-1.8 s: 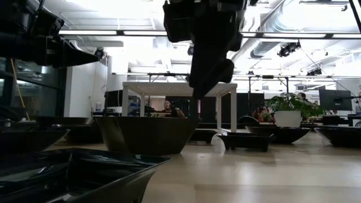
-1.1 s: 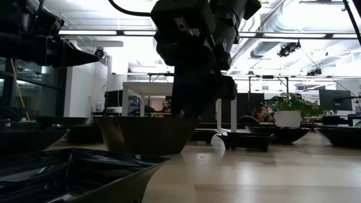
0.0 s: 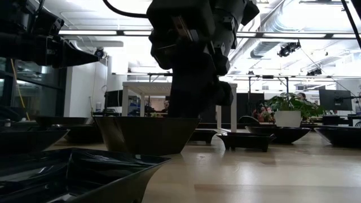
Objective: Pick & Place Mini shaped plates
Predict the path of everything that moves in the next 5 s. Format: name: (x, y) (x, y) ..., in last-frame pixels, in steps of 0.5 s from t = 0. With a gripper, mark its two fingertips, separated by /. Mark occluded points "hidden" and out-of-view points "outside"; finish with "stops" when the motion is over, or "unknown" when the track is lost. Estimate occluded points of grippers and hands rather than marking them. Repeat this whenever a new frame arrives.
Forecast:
black hexagonal mini plate: (147, 135) (145, 135) (147, 133) (173, 66) (198, 48) (208, 48) (204, 53) (201, 64) (201, 68) (201, 69) (201, 71)
robot's right gripper: (172, 121)/(178, 127) (169, 129)/(174, 133) (172, 122)/(172, 123) (190, 63)/(190, 63) (208, 43)/(208, 43) (218, 54)/(218, 54) (212, 54)/(212, 54) (208, 66)/(208, 66) (210, 69)/(210, 69) (209, 71)/(209, 71) (209, 71)/(210, 71)

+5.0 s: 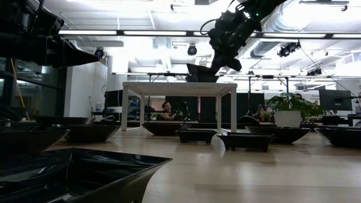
robot's right gripper: (210, 71)/(210, 72) (210, 72)/(210, 72) (209, 71)/(209, 72) (206, 70)/(208, 71) (208, 64)/(208, 65) (223, 49)/(224, 51) (237, 49)/(237, 51) (264, 83)/(263, 84) (305, 95)/(304, 95) (319, 105)/(311, 106) (330, 124)/(309, 126)

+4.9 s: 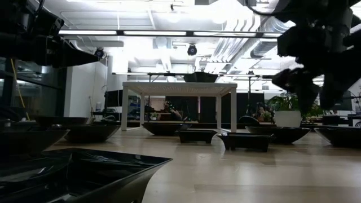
black oval mini plate: (347, 137) (347, 137) (347, 137) (349, 137) (350, 135) (348, 130) (346, 125) (300, 71) (232, 34) (180, 32) (160, 54)
robot's right gripper: (324, 112)/(305, 115) (332, 131)/(311, 133) (334, 133)/(314, 134) (331, 134)/(320, 134) (330, 134)/(324, 135) (333, 135)/(333, 135) (327, 116)/(327, 116) (288, 67)/(288, 67) (229, 30)/(229, 30) (181, 28)/(181, 28) (171, 61)/(171, 61)

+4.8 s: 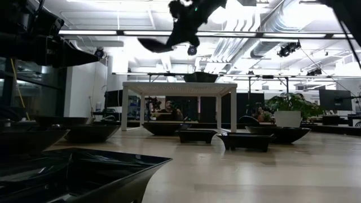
black oval mini plate: (156, 45) (166, 67) (168, 73) (171, 77) (174, 80) (177, 84) stops
robot's right gripper: (167, 47)/(167, 47) (176, 66)/(176, 66) (176, 72)/(176, 72) (182, 77)/(182, 77) (185, 81)/(185, 81) (187, 83)/(187, 83) (187, 83)/(187, 83) (185, 81)/(185, 81) (189, 79)/(191, 81) (208, 59)/(211, 62) (232, 54)/(234, 57)

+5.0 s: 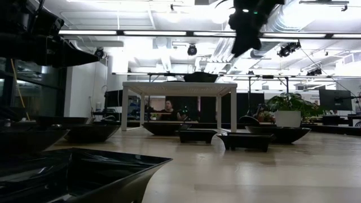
black oval mini plate: (278, 135) (278, 135) (278, 135) (278, 135) (278, 135) (278, 135) (278, 135) (293, 135) (288, 126) (244, 65) (219, 19)
robot's right gripper: (232, 54)/(234, 57) (261, 55)/(262, 59) (278, 75)/(280, 82) (284, 95)/(286, 103) (290, 121)/(294, 128) (288, 130)/(292, 136) (288, 131)/(290, 134) (288, 131)/(288, 131) (282, 124)/(282, 124) (241, 68)/(241, 68) (215, 15)/(215, 15)

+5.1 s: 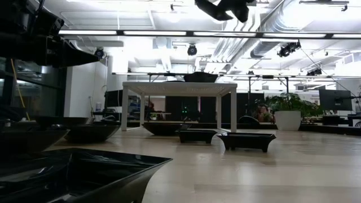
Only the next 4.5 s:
black oval mini plate: (214, 10) (191, 24) (182, 49) (175, 56) (171, 55) (176, 59) (170, 59) (162, 53) (159, 43) (154, 28)
robot's left gripper: (98, 61)/(97, 61) (98, 61)/(97, 61) (98, 61)/(97, 61) (98, 61)/(97, 61) (98, 61)/(97, 61) (98, 61)/(97, 61) (98, 61)/(97, 61) (98, 61)/(97, 61) (99, 59)/(99, 60) (98, 36)/(101, 40)
robot's right gripper: (214, 12)/(214, 12) (193, 25)/(193, 25) (179, 47)/(179, 47) (177, 53)/(177, 53) (172, 48)/(172, 48) (178, 58)/(178, 58) (174, 56)/(174, 56) (165, 45)/(165, 45) (160, 44)/(160, 44) (167, 19)/(167, 19)

